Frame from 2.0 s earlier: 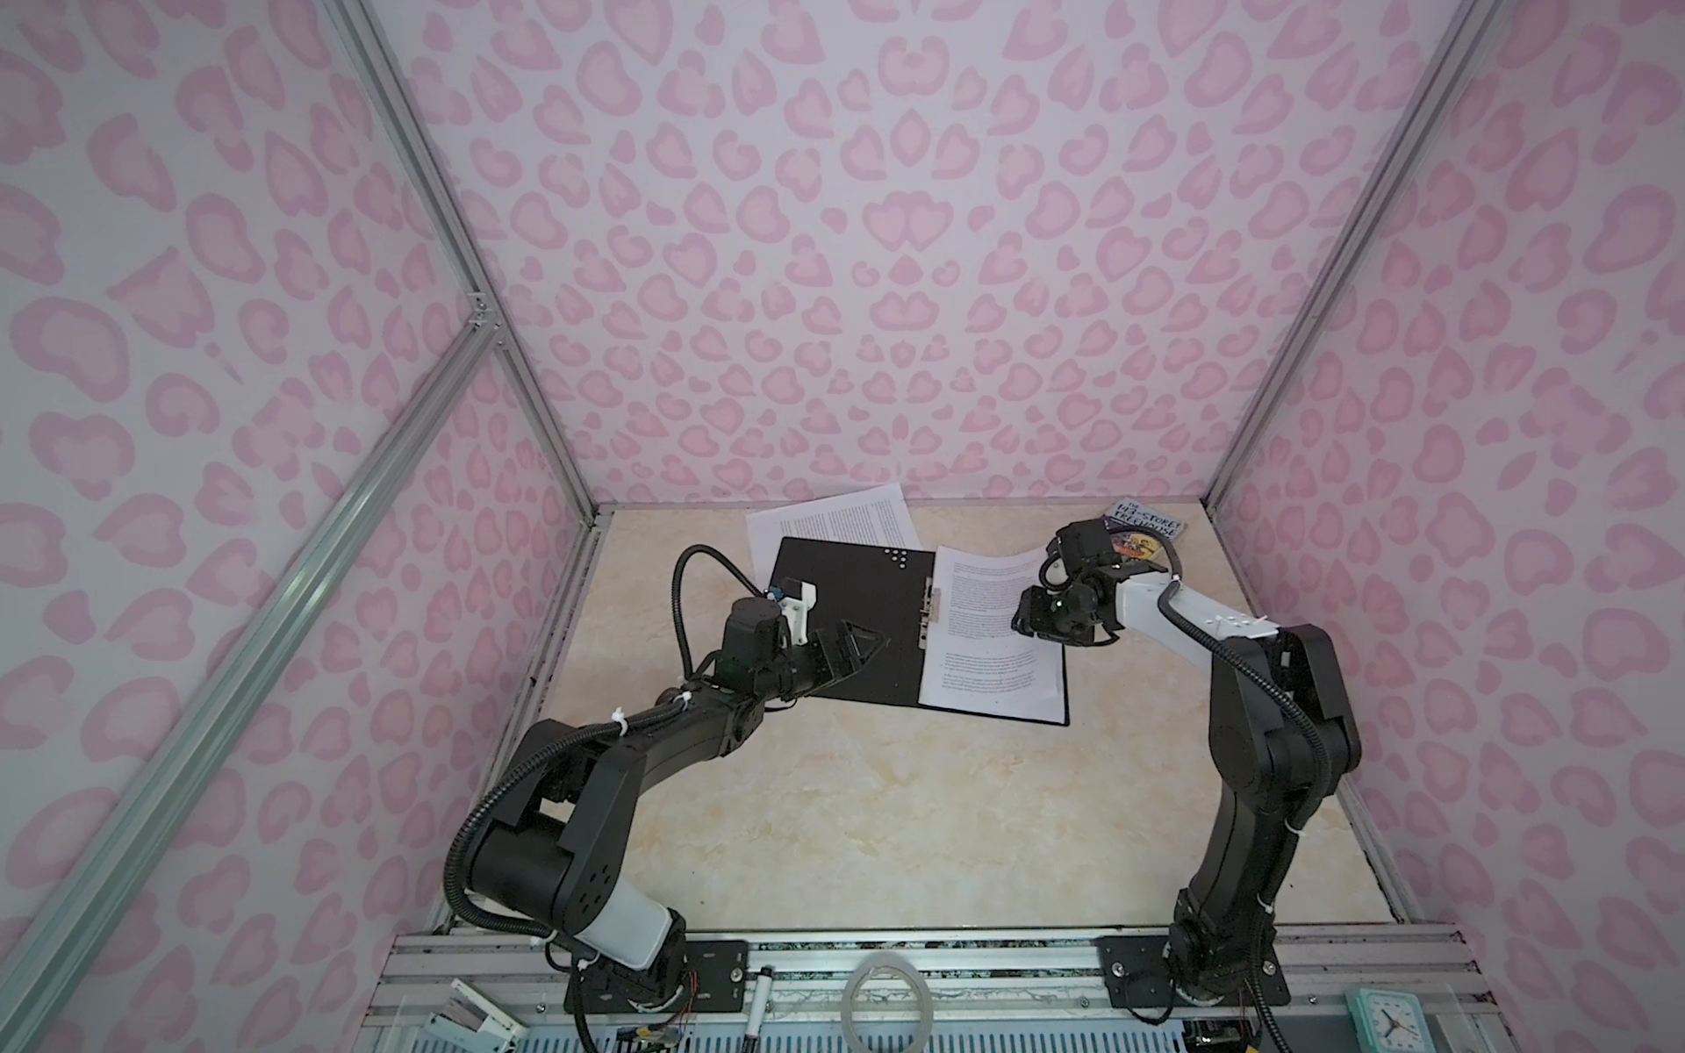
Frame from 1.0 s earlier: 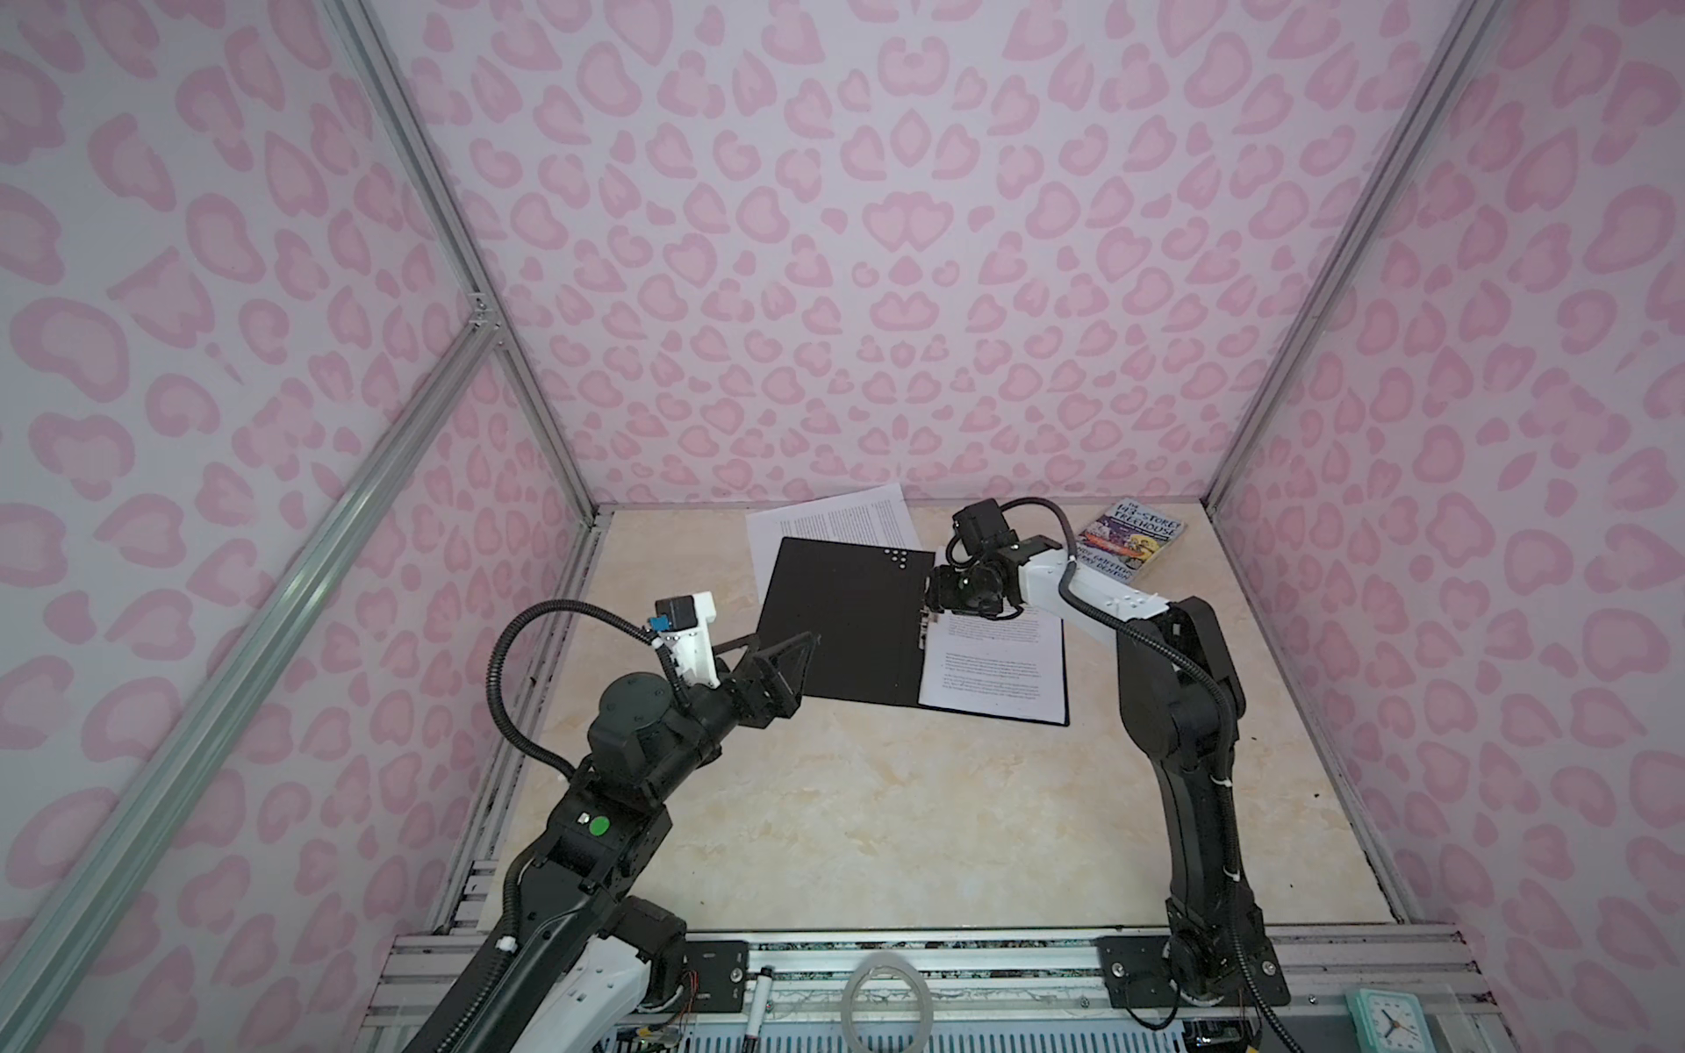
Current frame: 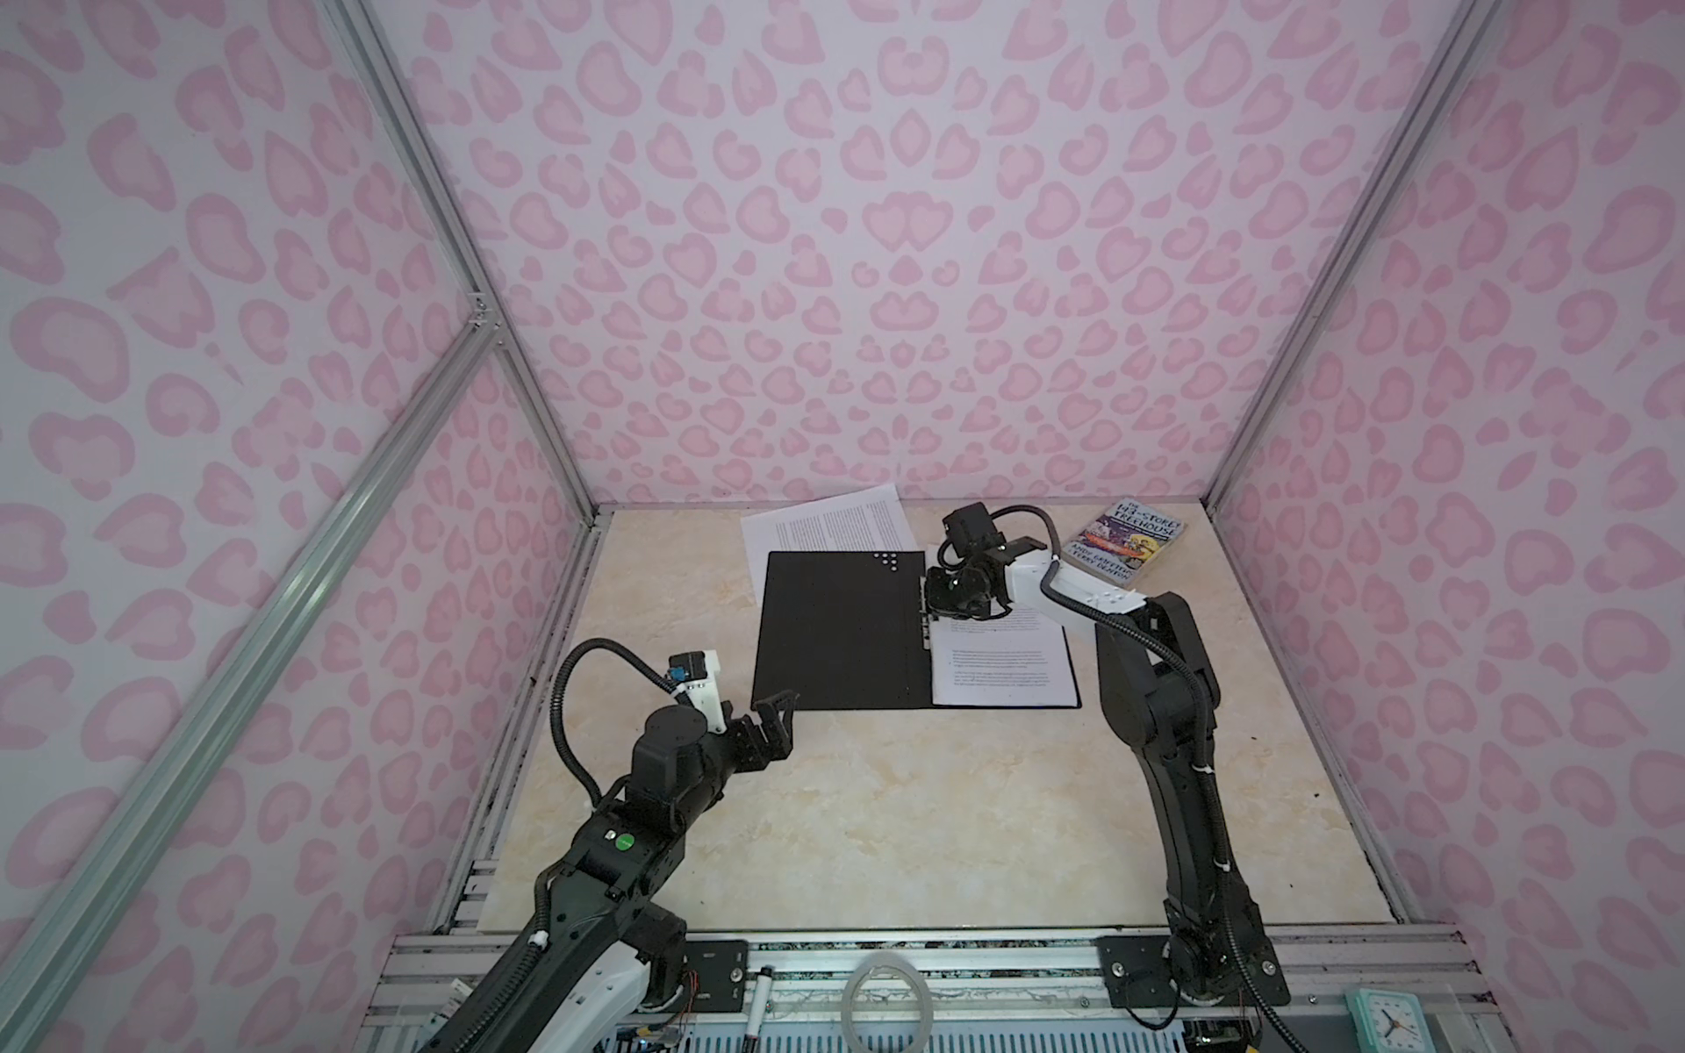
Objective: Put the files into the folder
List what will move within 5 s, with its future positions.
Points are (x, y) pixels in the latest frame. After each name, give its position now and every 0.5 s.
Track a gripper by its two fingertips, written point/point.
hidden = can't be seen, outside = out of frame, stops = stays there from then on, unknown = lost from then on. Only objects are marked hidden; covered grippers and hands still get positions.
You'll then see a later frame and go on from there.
black folder: (916, 629) (922, 637) (939, 670) (950, 711) stops
printed white paper sheet: (1001, 627) (1008, 634) (1026, 665) (1039, 705) stops
printed white paper sheet: (829, 542) (835, 545) (835, 545) (835, 545) (835, 545) (835, 545) (835, 545) (827, 558) (773, 611) (729, 653) (726, 653)
robot's left gripper: (731, 702)/(790, 693) (733, 705)/(792, 696) (733, 706)/(792, 695) (734, 705)/(793, 690) (743, 675)/(797, 651) (731, 599)/(778, 566) (780, 567)/(822, 542) (771, 599)/(813, 571) (740, 664)/(781, 625) (765, 708)/(810, 669) (662, 728)/(695, 674)
robot's right gripper: (929, 606)/(934, 607) (935, 613)/(939, 613) (950, 640)/(954, 641) (965, 685)/(968, 686) (955, 683)/(971, 687) (942, 639)/(971, 644) (936, 637)/(968, 642) (924, 631)/(961, 637) (882, 618)/(916, 622) (848, 614)/(878, 614) (815, 643)/(839, 639)

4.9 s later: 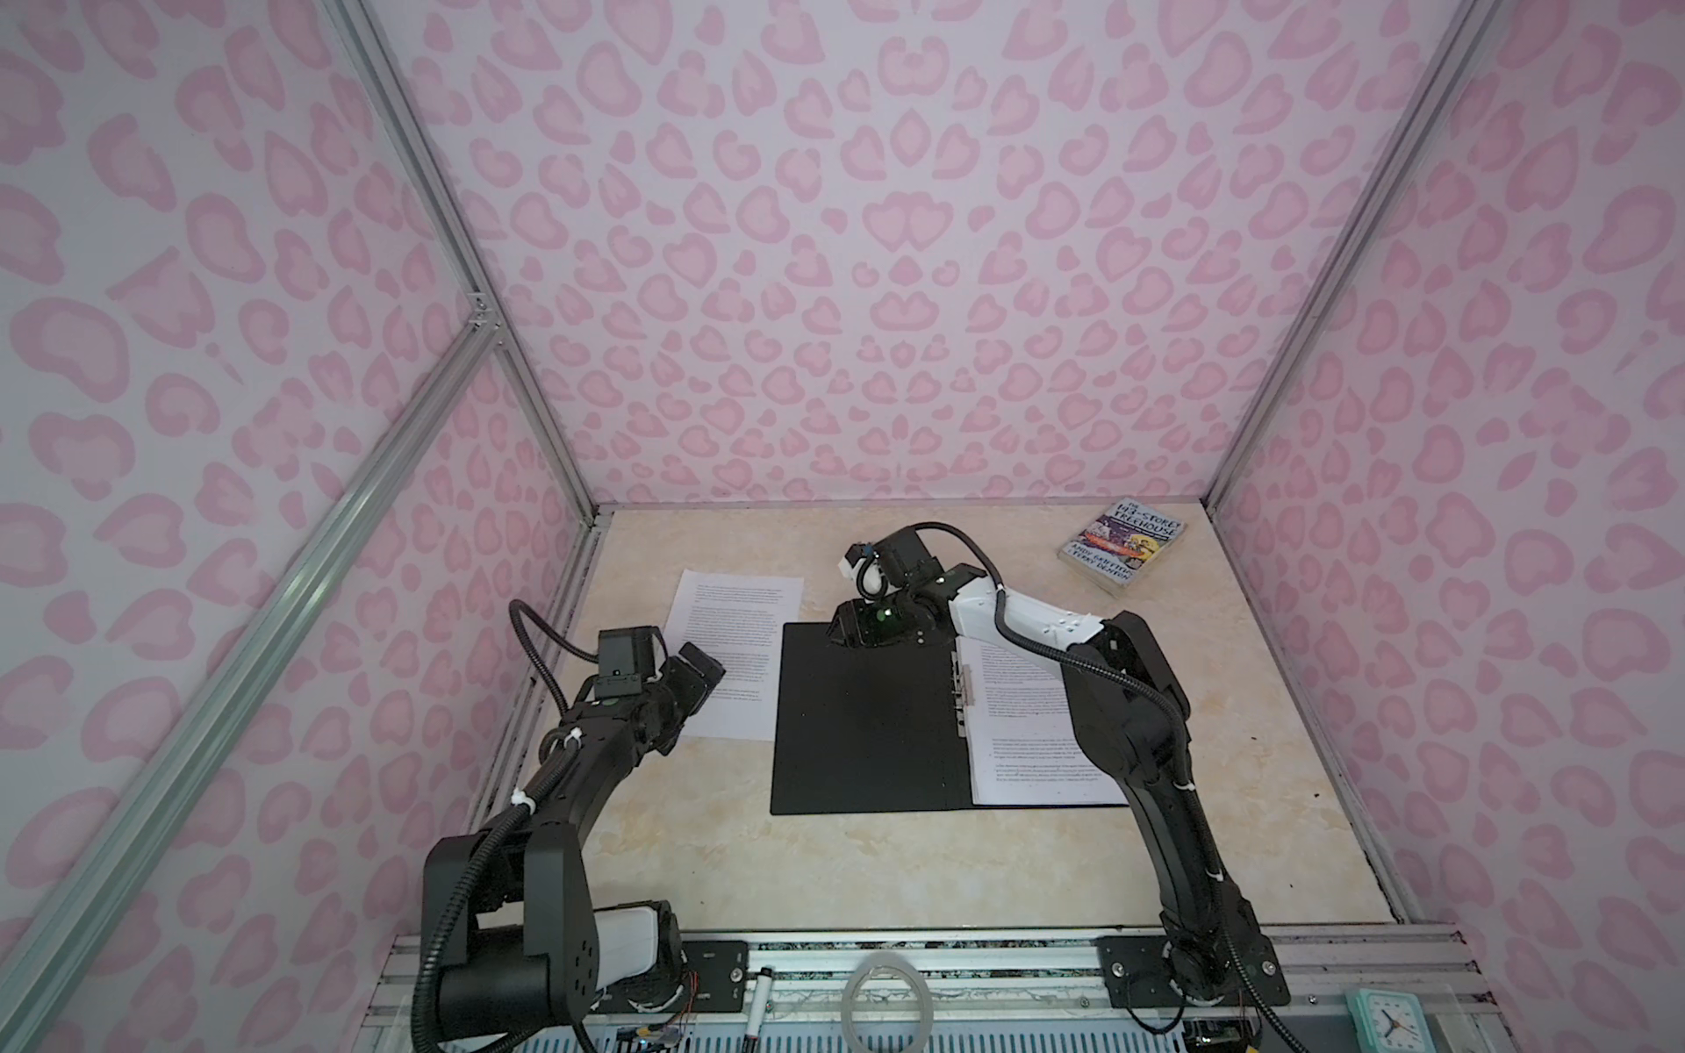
robot's left gripper: (680, 715)/(717, 663) (617, 718)/(649, 663) (631, 713)/(662, 660) (658, 728)/(679, 673) (638, 741)/(665, 684) (627, 755)/(662, 700) (643, 749)/(675, 698) (661, 731)/(684, 680) (642, 750)/(662, 709) (640, 741)/(659, 705) (617, 736)/(648, 681)
robot's right gripper: (825, 638)/(849, 635) (768, 671)/(790, 664) (762, 686)/(782, 679) (757, 689)/(774, 683) (755, 691)/(772, 685) stops

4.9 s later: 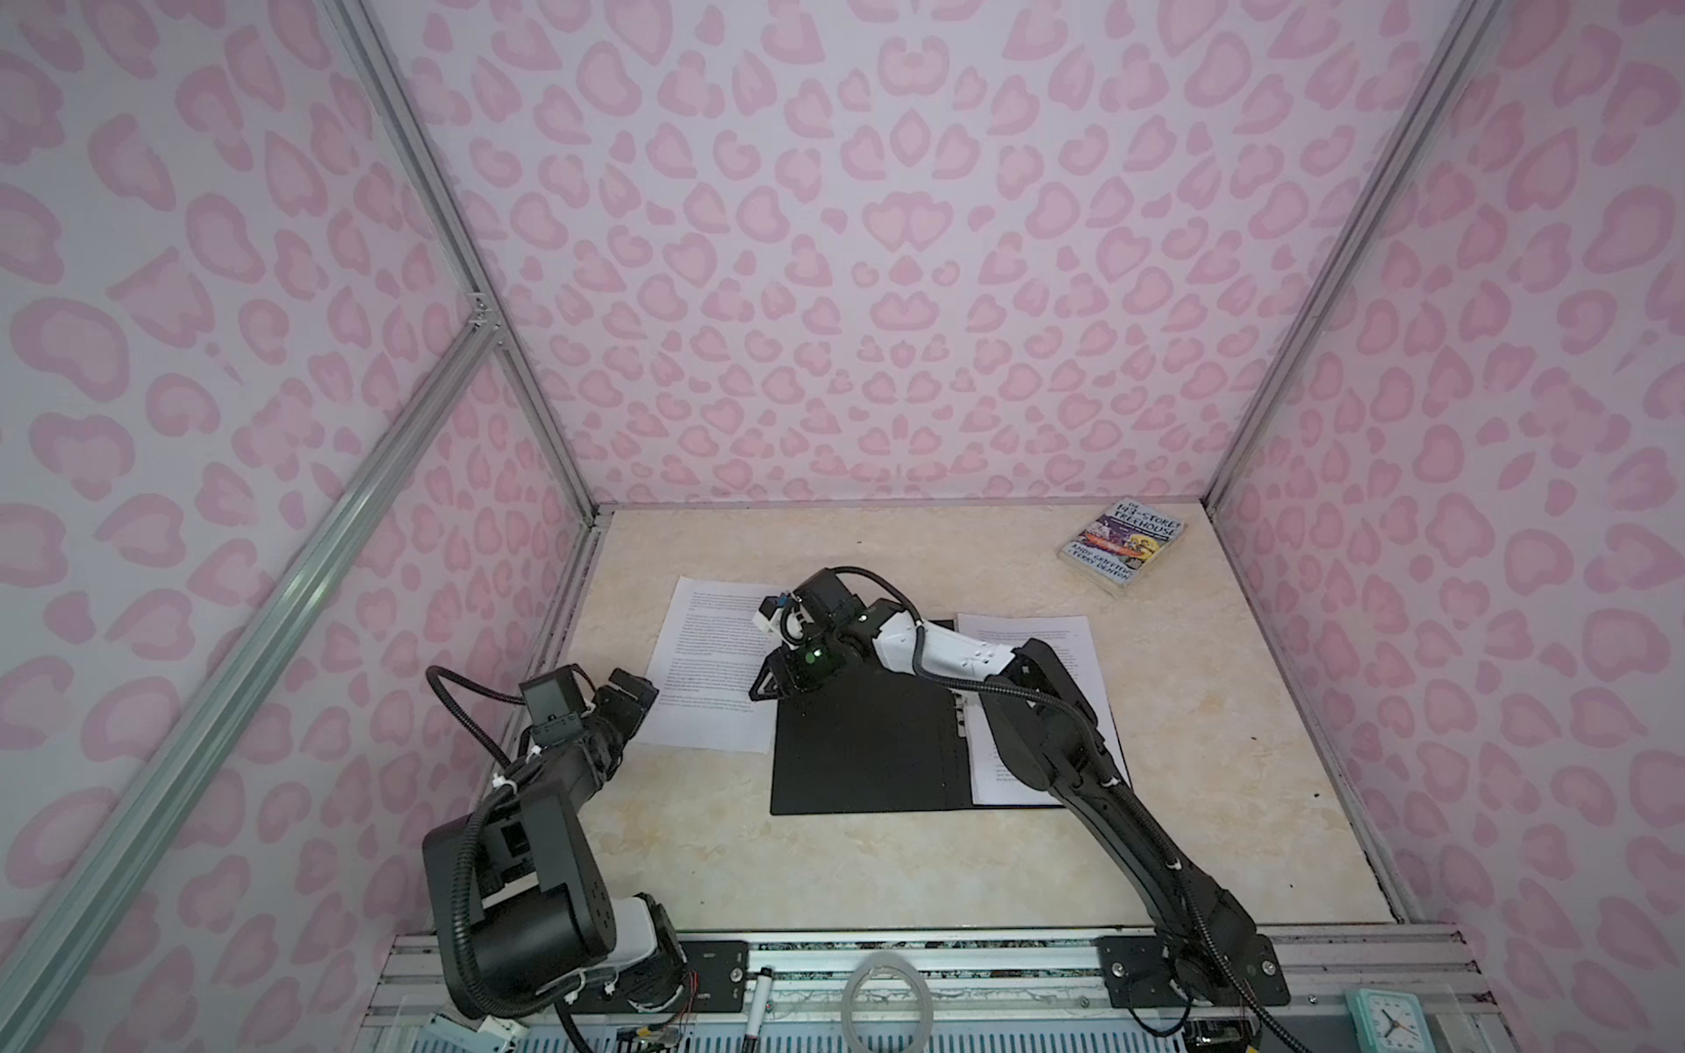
printed white paper sheet: (716, 663) (724, 655) (738, 655) (740, 660) (744, 654) (745, 653) (745, 653) (719, 642) (709, 628) (781, 625) (850, 623)
robot's left gripper: (616, 742)/(647, 686) (649, 727)/(675, 677) (677, 742)/(696, 694) (689, 743)/(701, 693) (693, 728)/(705, 677) (693, 729)/(706, 679) (693, 728)/(706, 678) (688, 722)/(700, 670) (584, 662)/(606, 603) (601, 648)/(623, 593) (681, 656)/(703, 612)
robot's right gripper: (752, 697)/(766, 694) (752, 697)/(766, 694) (753, 697)/(766, 694) (755, 698)/(770, 695) (765, 695)/(790, 683) (747, 735)/(775, 701) (734, 734)/(759, 703) (748, 719)/(754, 711) (705, 702)/(706, 701) (766, 640)/(767, 639) (922, 615)/(923, 614)

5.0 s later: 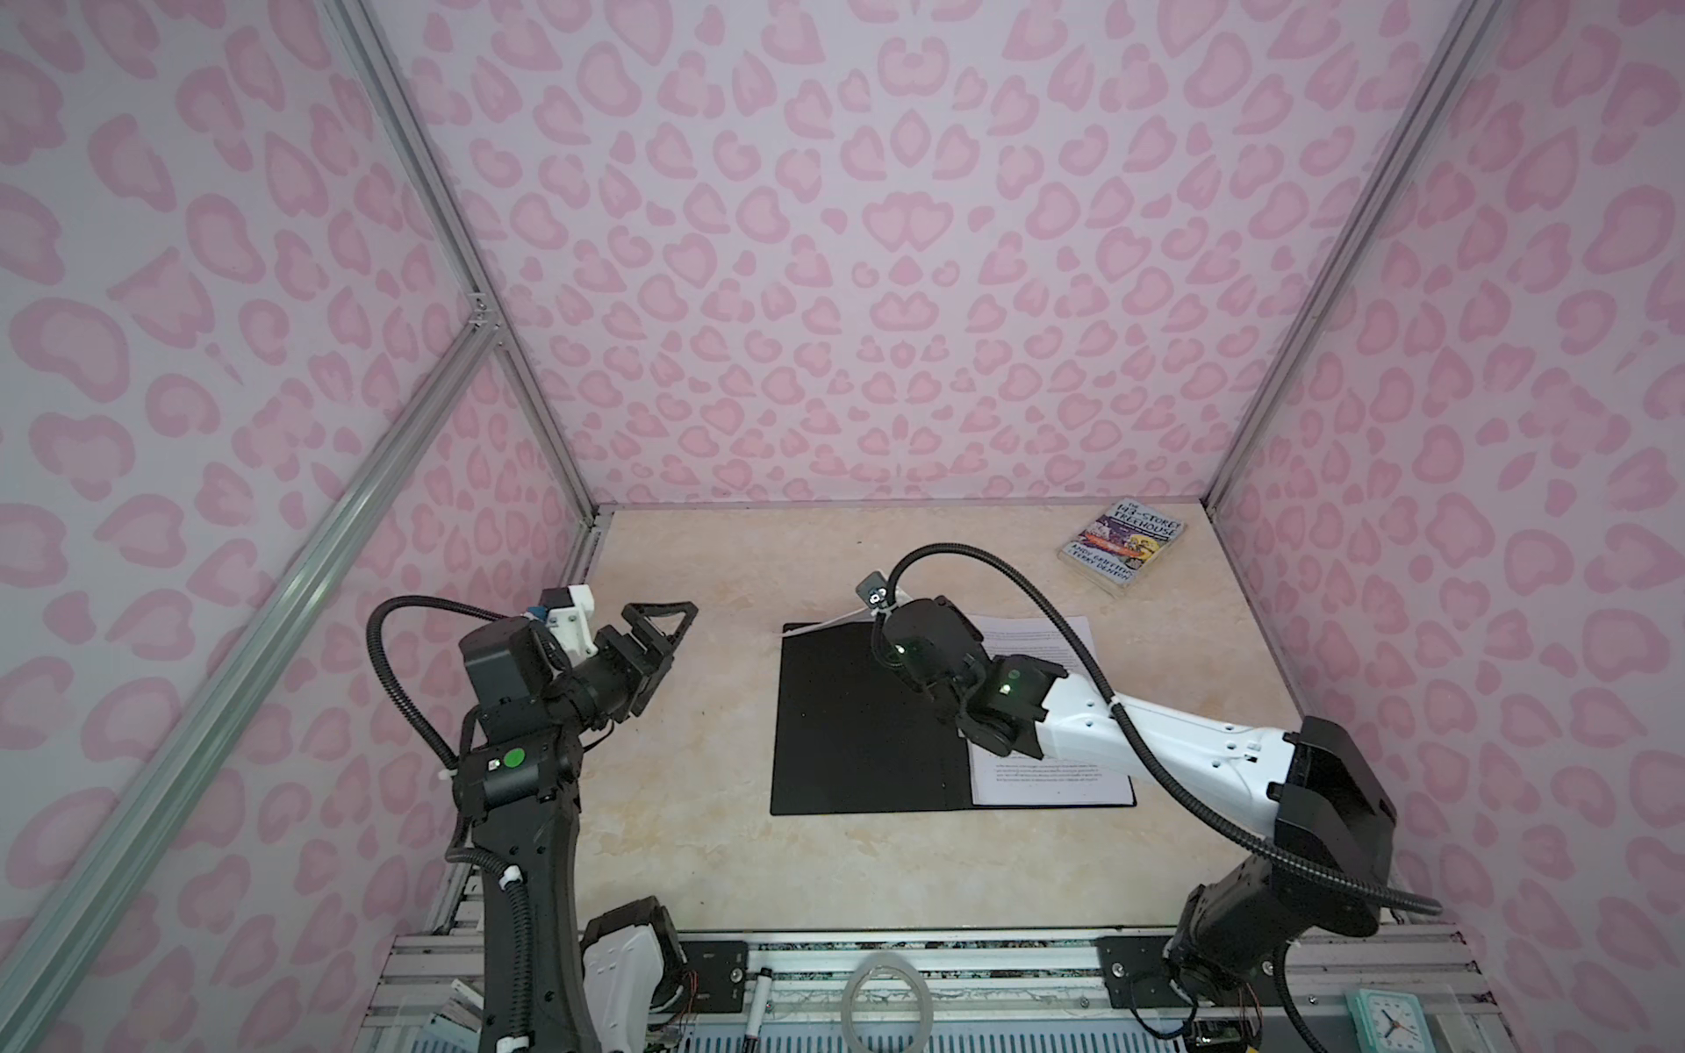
printed white paper sheet: (848, 621) (887, 645) (890, 642) (892, 645) (918, 624) (960, 585) (953, 616) (930, 671) (923, 689) (924, 687) (954, 691)
robot's left gripper: (670, 652)/(693, 607) (801, 716)/(827, 667) (810, 702)/(823, 647) (833, 681)/(842, 633) (852, 634)/(852, 632) (912, 576)/(912, 575) (898, 659)/(899, 658) (866, 686)/(867, 685) (865, 693)/(866, 692) (872, 694)/(873, 693) (855, 697)/(882, 665)
robot's right gripper: (914, 611)/(914, 610) (961, 679)/(962, 678) (958, 693)/(958, 692) (958, 697)/(959, 697) (955, 685)/(1006, 657) (1050, 619)/(1096, 624) (1057, 641)/(1092, 663) (991, 675)/(1022, 692) (965, 674)/(981, 683) (958, 679)/(968, 684) (990, 652)/(992, 653)

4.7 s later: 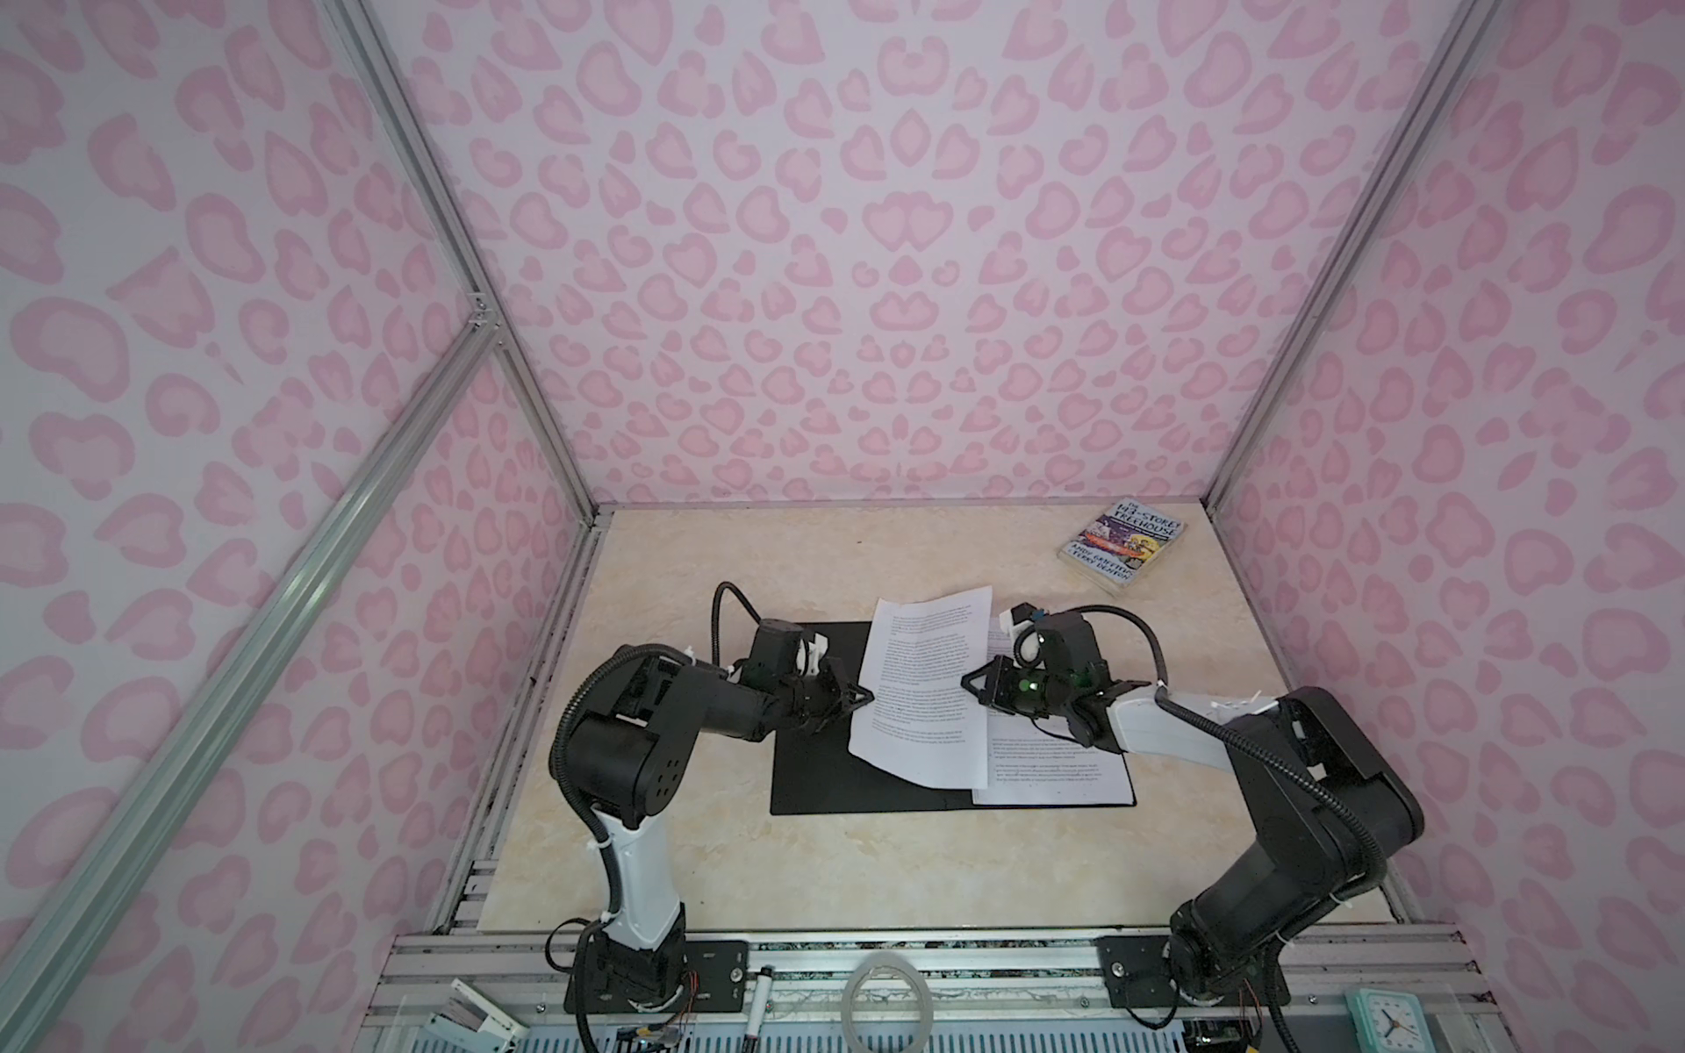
black folder: (951, 713) (951, 713) (951, 713) (951, 713) (951, 713) (951, 713) (951, 713) (942, 711) (928, 708) (900, 700) (900, 700)
printed white paper sheet: (924, 687) (973, 694) (1023, 700) (1039, 703) (1037, 706) (1038, 706) (1040, 708) (1033, 707) (1020, 705) (993, 698) (993, 698)
robot's left gripper: (874, 696)/(875, 695) (845, 695)/(875, 663) (853, 679)/(886, 657) (855, 685)/(888, 663) (855, 687)/(888, 664) (855, 690)/(888, 666) (856, 687)/(889, 665) (900, 677)/(932, 658) stops
robot's right gripper: (964, 680)/(965, 680) (1038, 664)/(1038, 664) (1087, 675)/(1088, 675) (1075, 672)/(1076, 672) (1072, 684)/(1073, 683) (1071, 686)/(1073, 686) (1094, 667)/(1138, 672) (1097, 686)/(1131, 707) (1060, 670)/(1084, 690) (1043, 662)/(1062, 681) (1032, 647)/(1054, 663)

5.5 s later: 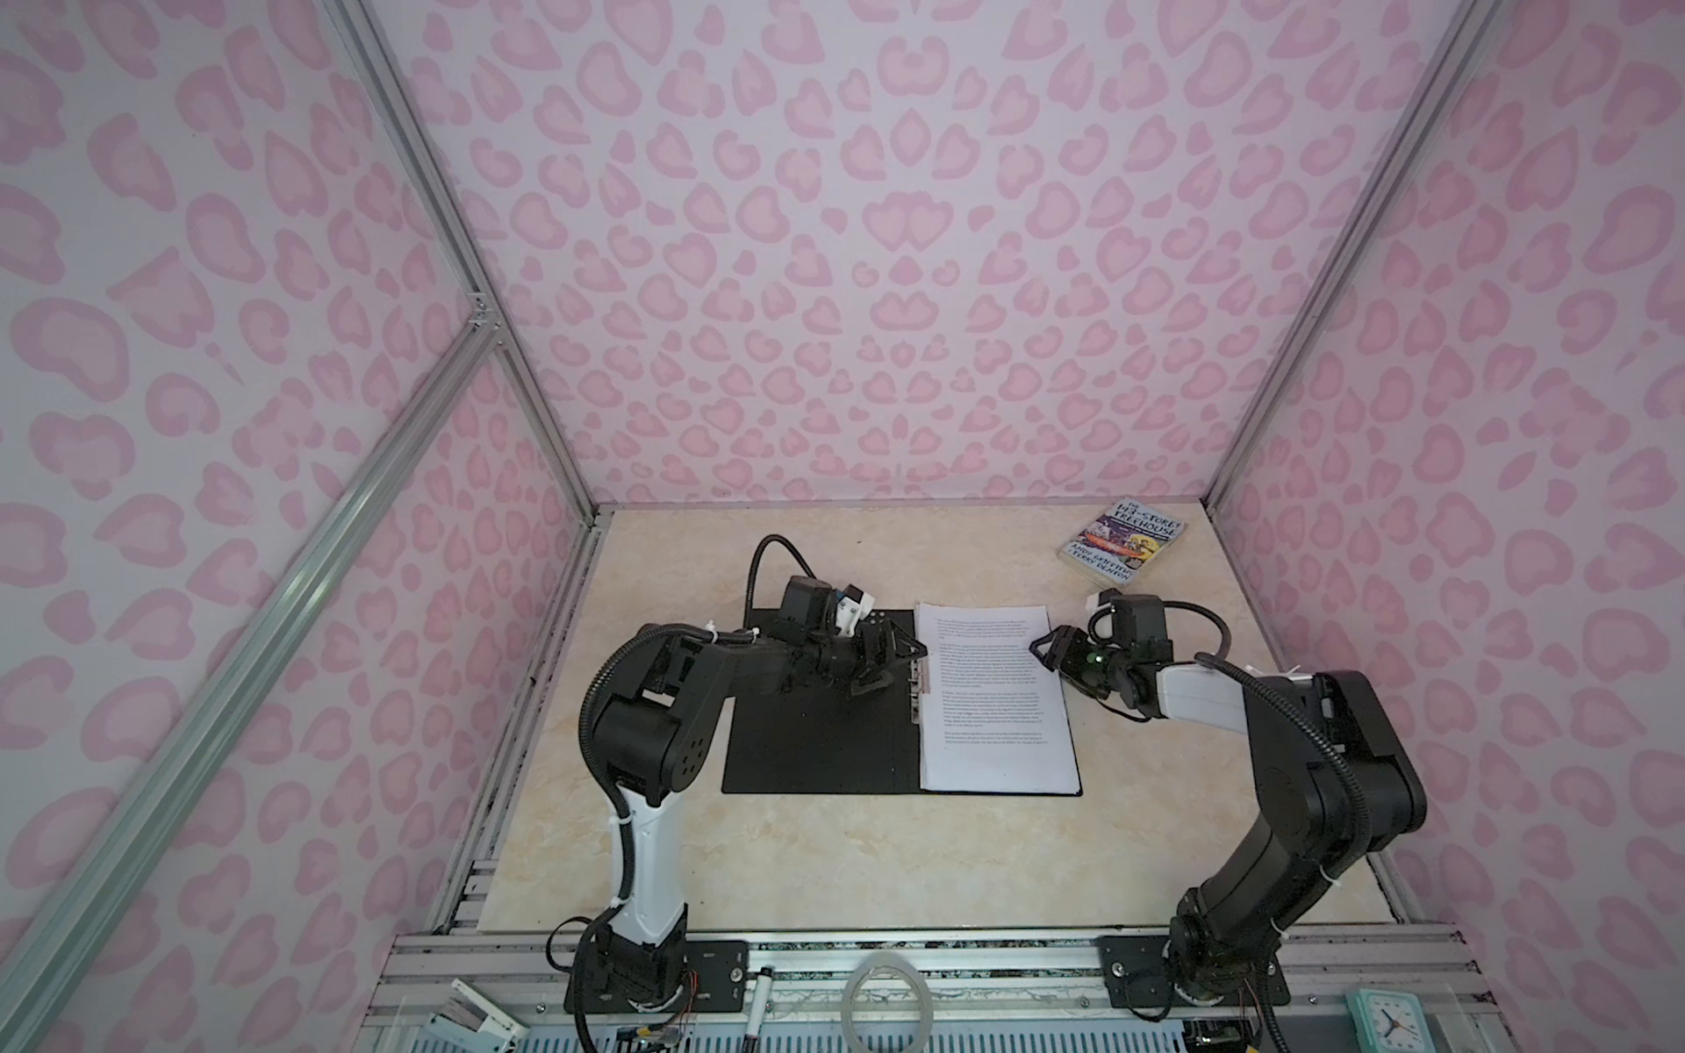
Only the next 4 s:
black folder: (900, 700) (900, 700) (900, 700) (900, 700) (901, 703) (903, 708) (905, 708) (923, 703) (961, 692)
printed white paper sheet: (993, 698) (993, 698) (993, 698) (993, 698) (994, 701) (995, 706) (997, 704) (1014, 697) (1048, 684)
robot's left gripper: (894, 676)/(926, 650) (904, 649)/(936, 623) (912, 642)/(941, 614) (918, 642)/(944, 612) (919, 664)/(944, 634) (916, 639)/(938, 612) (813, 690)/(848, 663) (830, 741)/(868, 715) (869, 735)/(905, 711)
robot's right gripper: (1032, 647)/(1055, 663) (1035, 650)/(1060, 668) (1020, 637)/(1058, 665) (1019, 635)/(1055, 663) (1027, 634)/(1063, 665) (1079, 611)/(1116, 647) (1032, 634)/(1058, 657) (971, 657)/(995, 676) (978, 648)/(995, 665)

